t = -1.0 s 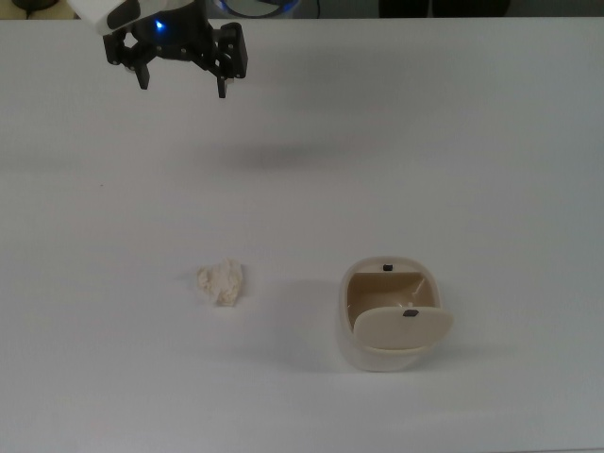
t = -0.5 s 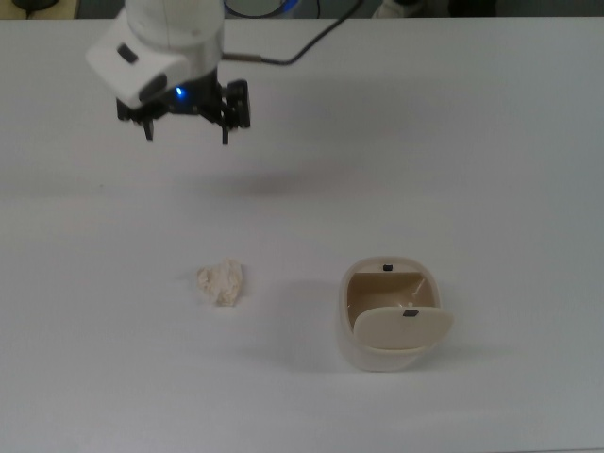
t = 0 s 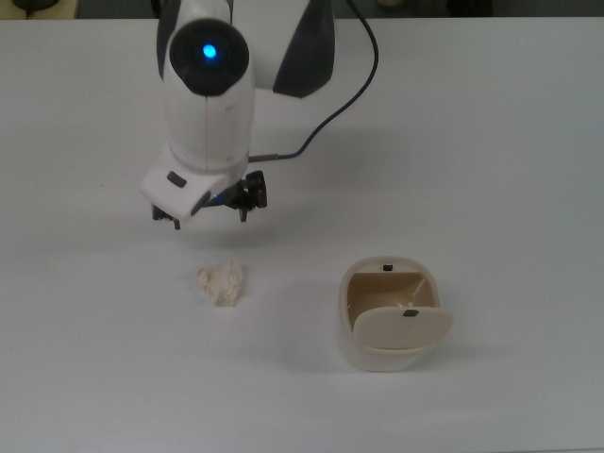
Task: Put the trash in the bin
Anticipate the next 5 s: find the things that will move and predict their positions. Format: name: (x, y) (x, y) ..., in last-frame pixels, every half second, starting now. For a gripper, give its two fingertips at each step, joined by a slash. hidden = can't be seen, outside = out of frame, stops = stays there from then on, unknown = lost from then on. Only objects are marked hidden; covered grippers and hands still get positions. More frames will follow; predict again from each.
crumpled white paper: (221, 282) (221, 282) (218, 284) (235, 279) (322, 267) (379, 300) hidden hidden hidden hidden hidden
gripper: (163, 218)/(225, 214) (194, 252)/(236, 249) (209, 272)/(220, 271) (218, 267)/(220, 266) (319, 247)/(321, 247) (364, 288)/(389, 281) (271, 244)/(333, 233) (168, 76)/(241, 71) (121, 45)/(194, 51) (108, 59)/(180, 72) (109, 63)/(181, 77)

